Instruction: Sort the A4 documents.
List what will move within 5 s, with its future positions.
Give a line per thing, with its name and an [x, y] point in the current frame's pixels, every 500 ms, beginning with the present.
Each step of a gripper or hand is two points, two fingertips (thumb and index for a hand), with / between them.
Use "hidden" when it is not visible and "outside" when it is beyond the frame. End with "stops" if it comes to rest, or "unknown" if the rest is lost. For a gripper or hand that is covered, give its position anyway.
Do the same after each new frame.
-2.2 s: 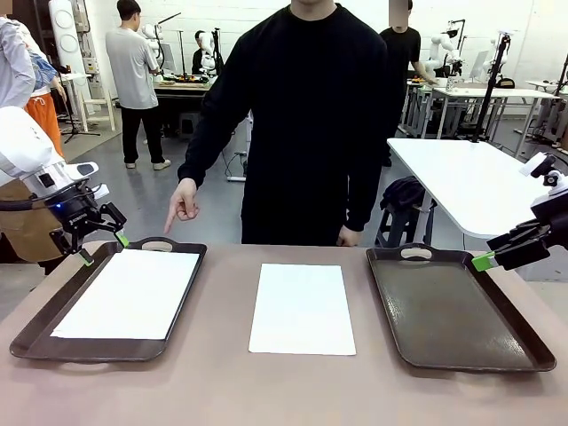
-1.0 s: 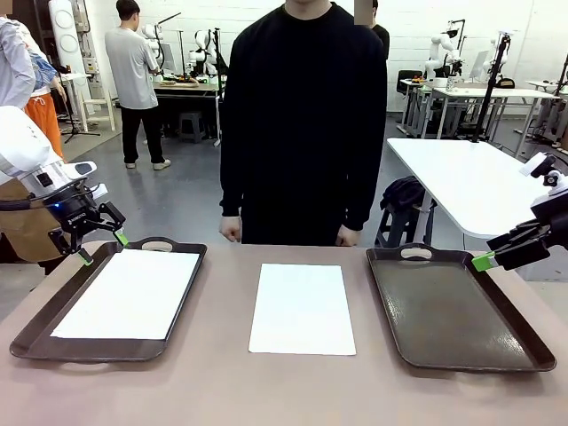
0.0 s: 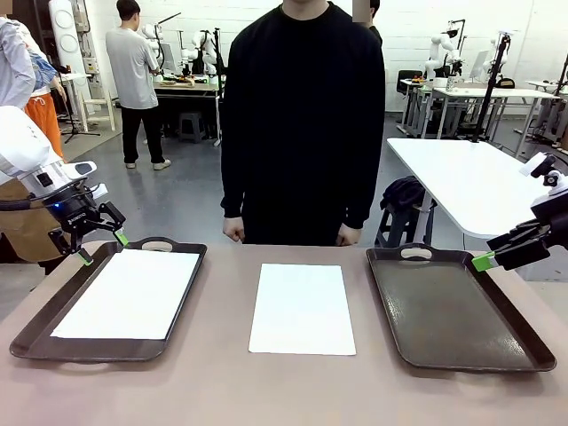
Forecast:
white A4 sheet: [302, 308] [302, 308] [302, 308] [302, 308] [302, 308] [302, 308] [302, 308] [302, 308] [303, 309] [306, 288] [293, 228]
hand on the left: [242, 240]/[237, 241] [242, 240]/[237, 241] [242, 239]/[237, 241] [243, 239]/[238, 241] [236, 231]/[229, 233] [235, 228]/[225, 231] [256, 247]/[242, 254] [275, 262]/[256, 272] [286, 265]/[261, 272] [267, 252]/[275, 249] [257, 216]/[266, 224]
hand on the right: [338, 244]/[343, 246] [337, 244]/[343, 246] [337, 244]/[343, 246] [338, 244]/[343, 246] [336, 234]/[342, 236] [332, 230]/[341, 233] [323, 249]/[339, 256] [316, 266]/[338, 274] [319, 273]/[343, 273] [321, 253]/[337, 260] [312, 219]/[318, 219]
robot's left gripper: [124, 245]/[91, 262] [127, 239]/[95, 255] [144, 161]/[116, 176] [163, 189]/[142, 197] [161, 186]/[146, 181] [177, 201]/[165, 194] stops

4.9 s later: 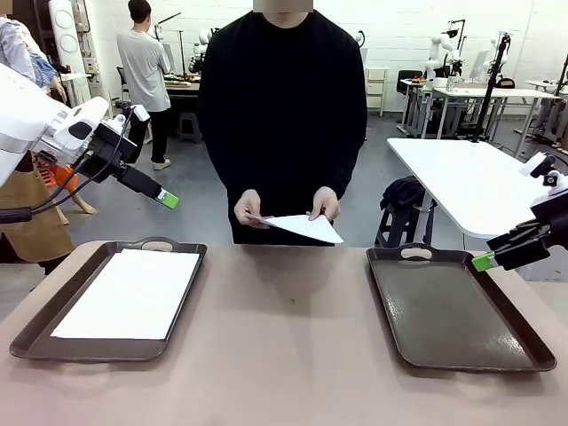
white A4 sheet: [297, 227] [277, 229] [280, 230] [282, 232] [266, 246] [267, 244] [269, 242] [271, 239] [270, 238] [269, 237] [273, 235]
hand on the left: [257, 217]/[268, 225] [255, 211]/[258, 217] [255, 213]/[265, 212] [256, 215]/[272, 207] [244, 221]/[261, 209] [244, 219]/[261, 205] [251, 214]/[269, 200] [257, 212]/[275, 199] [254, 211]/[272, 198] stops
hand on the right: [311, 219]/[319, 221] [313, 216]/[311, 210] [312, 215]/[310, 209] [311, 215]/[309, 209] [403, 241]/[431, 253] [407, 240]/[434, 252] [409, 238]/[437, 252] stops
robot's right gripper: [490, 248]/[475, 265] [490, 248]/[475, 265] [490, 248]/[475, 265] [490, 248]/[475, 265] [490, 248]/[475, 265] [490, 248]/[475, 265] [490, 248]/[475, 265] [482, 256]/[468, 269] [420, 251]/[415, 240] [364, 262]/[357, 234] [335, 262]/[332, 226]

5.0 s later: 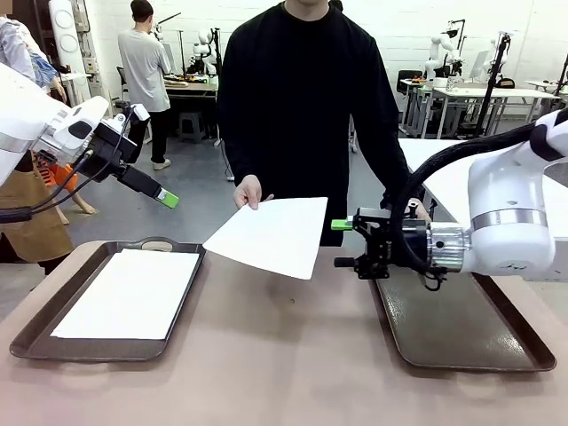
white A4 sheet: [273, 235] [278, 234] [279, 234] [279, 234] [279, 233] [279, 234] [284, 241] [293, 249] [292, 248] [295, 248] [330, 254]
hand on the left: [255, 209]/[272, 195] [257, 208]/[275, 195] [257, 208]/[275, 195] [257, 208]/[274, 196] [256, 208]/[273, 196] [255, 208]/[272, 197] [250, 214]/[267, 205] [243, 227]/[254, 222] [241, 241]/[234, 243] stops
robot's right gripper: [335, 262]/[332, 226] [314, 256]/[313, 220] [305, 250]/[304, 216] [301, 245]/[301, 224] [299, 237]/[299, 230] [300, 234]/[300, 234] [301, 235]/[301, 234] [301, 235]/[301, 234] [301, 235]/[301, 234] [301, 235]/[301, 234] [336, 238]/[336, 238]

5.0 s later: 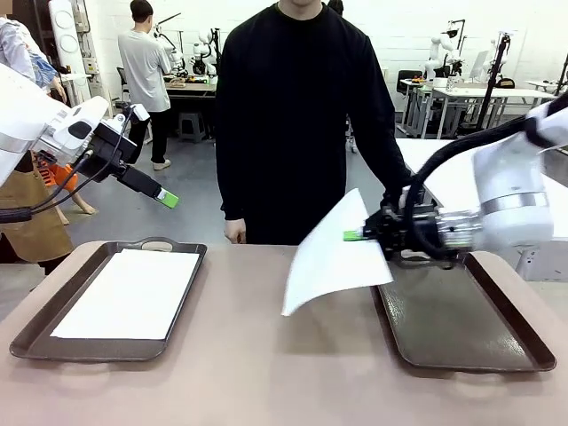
white A4 sheet: [330, 254] [373, 262] [415, 271] [421, 283] [438, 296] [441, 298] stops
hand on the right: [408, 230]/[435, 247] [408, 230]/[435, 246] [408, 230]/[435, 246] [408, 231]/[435, 246] [409, 230]/[435, 244] [409, 230]/[434, 245] [408, 231]/[433, 245] [382, 230]/[398, 240] [355, 229]/[362, 235] [344, 233]/[347, 238] [343, 237]/[347, 242]
robot's right gripper: [336, 238]/[336, 238] [402, 249]/[402, 249] [422, 256]/[422, 256] [434, 271]/[433, 270] [451, 291]/[451, 291] [455, 296]/[455, 296] [463, 301]/[457, 295] [482, 302]/[465, 288] [499, 302]/[473, 287] stops

